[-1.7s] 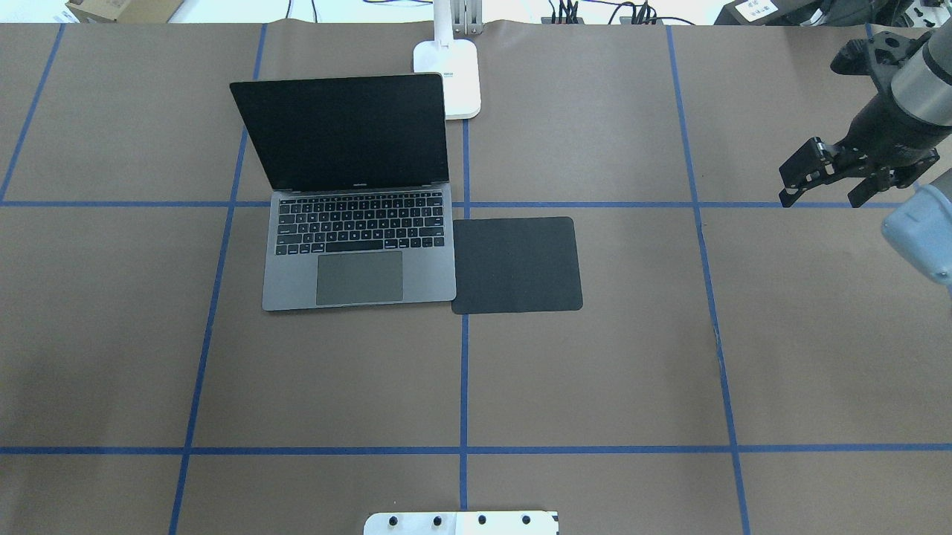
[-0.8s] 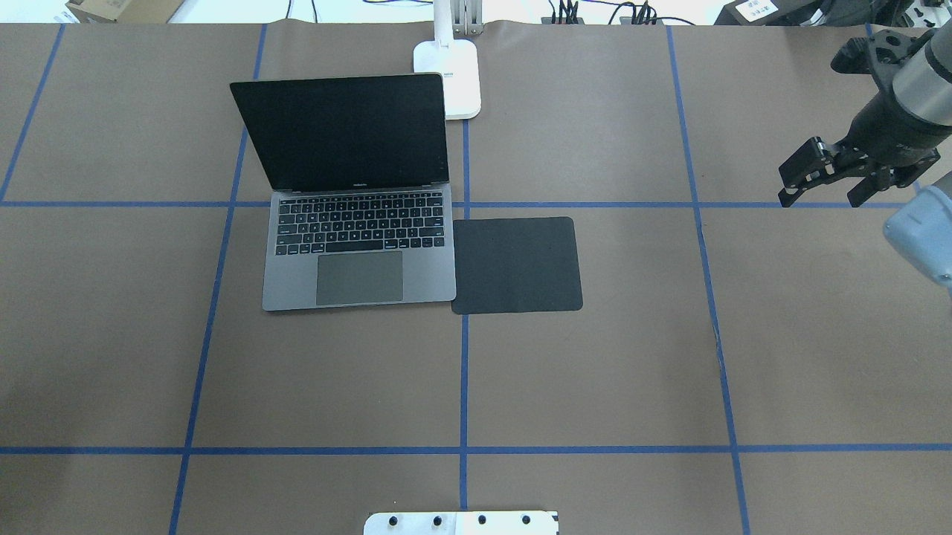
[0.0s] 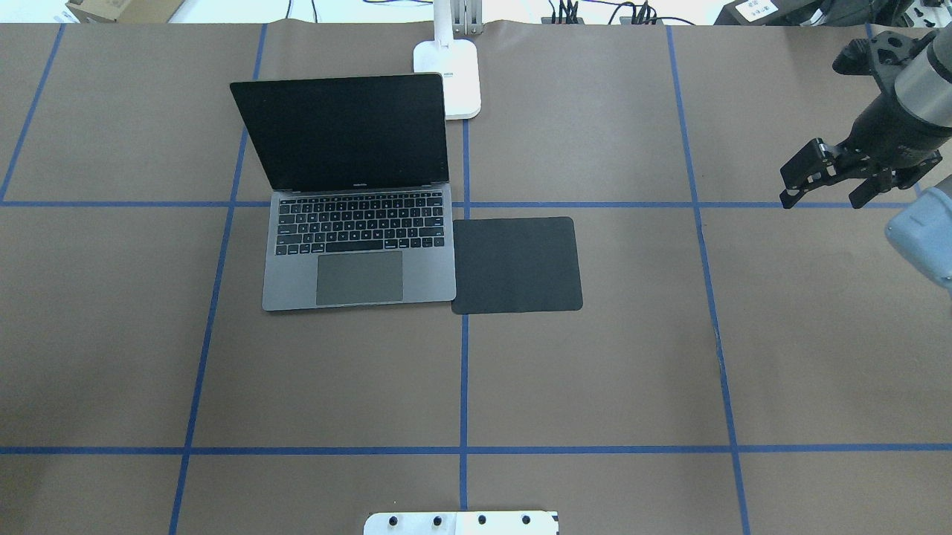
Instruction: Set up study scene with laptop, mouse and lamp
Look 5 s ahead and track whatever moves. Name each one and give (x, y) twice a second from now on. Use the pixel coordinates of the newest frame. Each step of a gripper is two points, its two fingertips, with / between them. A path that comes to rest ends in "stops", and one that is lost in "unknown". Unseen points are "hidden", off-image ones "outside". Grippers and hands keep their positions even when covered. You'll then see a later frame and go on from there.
white computer mouse: hidden hidden hidden hidden hidden hidden (64, 518) (232, 421) (400, 324) (501, 266) (508, 261)
robot's left gripper: outside outside outside outside outside outside outside (249, 414)/(289, 393) (415, 313)/(453, 292) (500, 258)/(537, 243) (511, 256)/(546, 250)

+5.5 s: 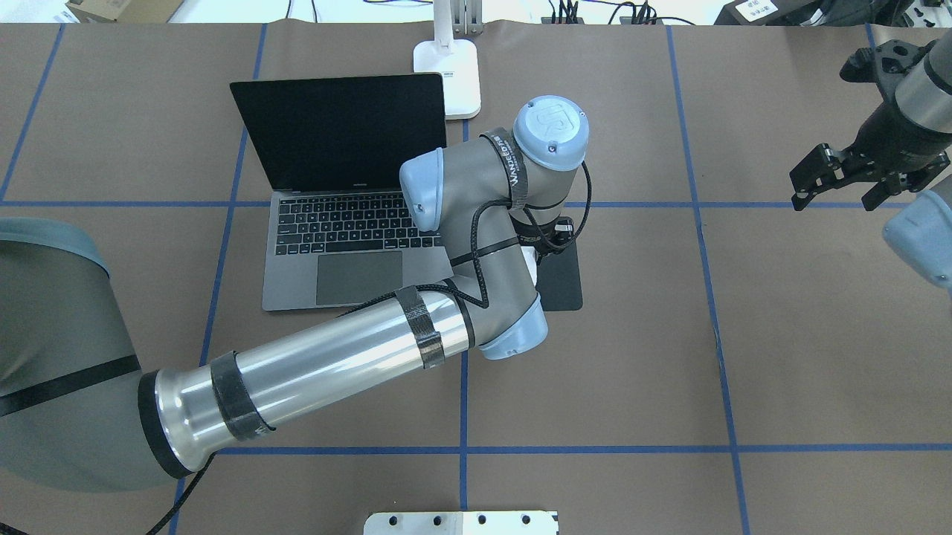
robot's left gripper: (498, 259)/(532, 258) (494, 257)/(529, 256) (481, 240)/(535, 239) (358, 243)/(419, 241) (134, 263)/(201, 273) outside outside outside outside stops
robot's right gripper: (798, 205)/(864, 205) (797, 205)/(863, 205) (795, 196)/(861, 195) (814, 184)/(879, 183) (917, 200)/outside outside outside outside outside outside outside

